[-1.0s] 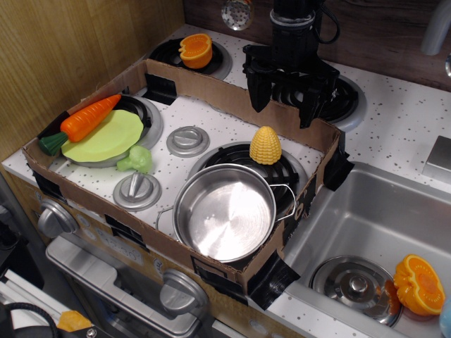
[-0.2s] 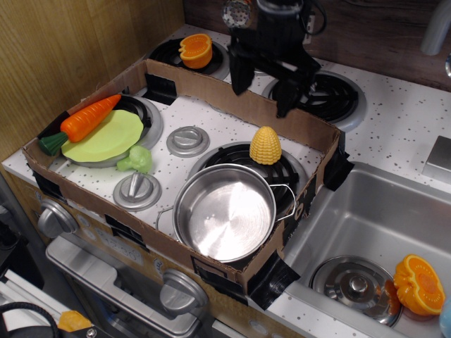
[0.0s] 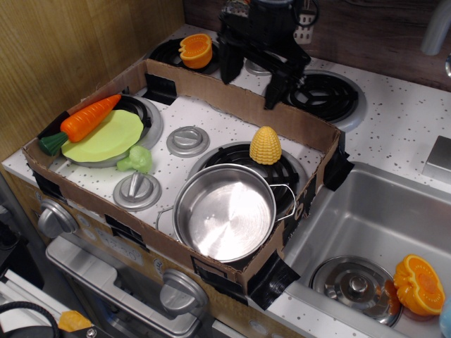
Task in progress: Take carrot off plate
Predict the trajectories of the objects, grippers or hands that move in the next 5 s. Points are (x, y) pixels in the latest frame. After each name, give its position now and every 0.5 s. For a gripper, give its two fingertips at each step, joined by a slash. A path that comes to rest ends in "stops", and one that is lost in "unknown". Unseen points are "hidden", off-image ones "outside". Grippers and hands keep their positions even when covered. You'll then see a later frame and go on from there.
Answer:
orange toy carrot: (81, 123) (81, 123) (81, 123) (81, 123) (86, 123) (89, 123) (89, 123) (94, 116) (129, 76) (166, 76) (174, 97)
black robot gripper: (226, 83)/(268, 108) (157, 97)/(197, 120) (106, 104)/(145, 127) (80, 112)/(113, 133) (74, 119)/(106, 141) (73, 123)/(106, 145) (76, 127)/(100, 141) (84, 120)/(103, 132) (118, 80)/(140, 93) (153, 85)/(181, 90) (158, 107)/(190, 104)

